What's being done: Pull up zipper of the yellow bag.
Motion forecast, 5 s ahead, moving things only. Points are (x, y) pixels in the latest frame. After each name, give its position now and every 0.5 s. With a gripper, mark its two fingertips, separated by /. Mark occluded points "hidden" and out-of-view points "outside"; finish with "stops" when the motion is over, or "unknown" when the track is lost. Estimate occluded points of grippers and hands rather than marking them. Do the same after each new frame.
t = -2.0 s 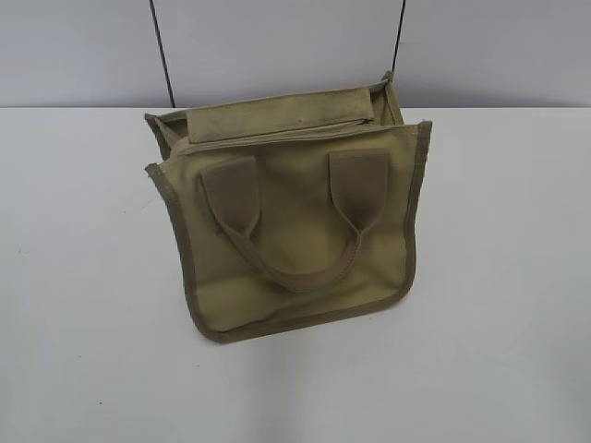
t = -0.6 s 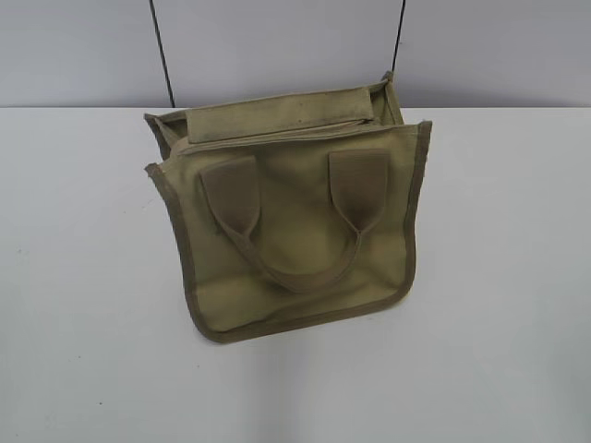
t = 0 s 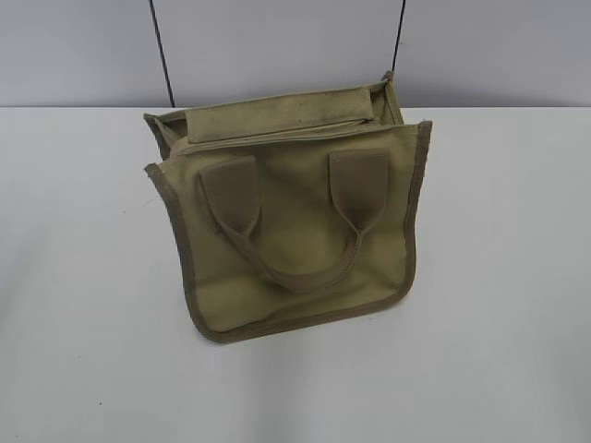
robot's left gripper: outside outside (126, 209)/(150, 218) (194, 217)/(208, 226) (199, 217)/(213, 225) (202, 218)/(210, 222) (187, 210)/(188, 210) (141, 176)/(142, 176) (116, 175)/(117, 175) (115, 143)/(115, 143) (98, 142)/(99, 142)
robot's right gripper: outside outside outside outside outside outside outside outside outside outside (506, 59)/(561, 66)

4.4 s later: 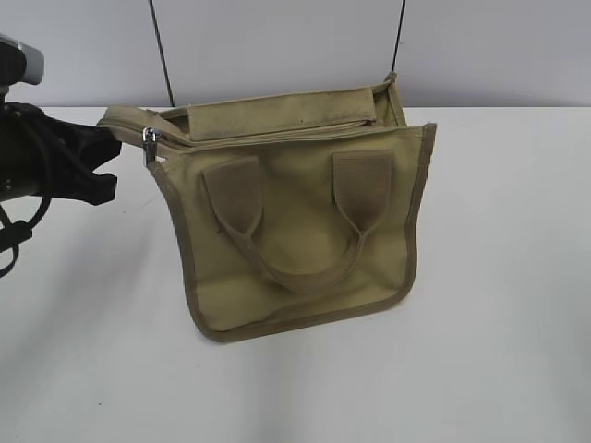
robot's left gripper: (117, 144)/(118, 144) (97, 141)/(98, 141) (98, 141)/(99, 142) (100, 136)/(100, 136) (100, 135)/(101, 135) (100, 135)/(101, 135) (100, 133)/(101, 133) (101, 132)/(101, 132) (101, 130)/(102, 131) (104, 128)/(105, 129) (97, 137)/(98, 138)
robot's right gripper: outside (574, 72)/outside (206, 82)/(265, 88) (87, 125)/(141, 135) (100, 153)/(148, 162) (120, 146)/(166, 155) (115, 143)/(153, 152) (122, 156)/(139, 159) (141, 152)/(149, 153) (167, 138)/(167, 138) (174, 127)/(174, 127)

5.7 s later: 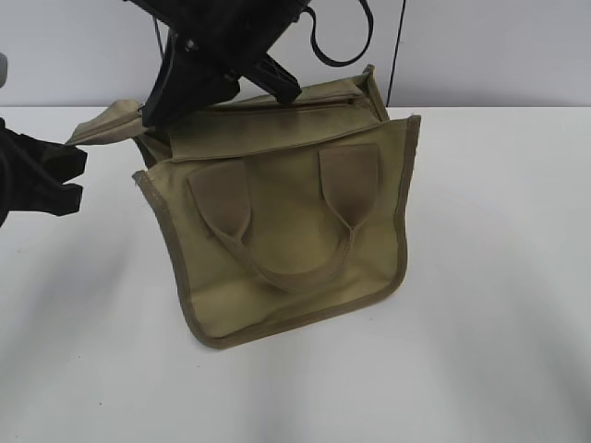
robot's left gripper: (80, 163)/(81, 163) (73, 186)/(74, 186) (74, 201)/(75, 201) (73, 206)/(73, 206) (73, 205)/(74, 205) (74, 202)/(75, 202) (76, 199)/(76, 199) (57, 211)/(76, 216) (12, 308)/(64, 313) outside outside
robot's right gripper: (148, 119)/(148, 119) (165, 119)/(165, 119) (213, 155)/(213, 155) (239, 157)/(239, 157) (303, 113)/(303, 113) (375, 95)/(375, 95) (383, 94)/(383, 94) (405, 75)/(436, 82) outside outside outside

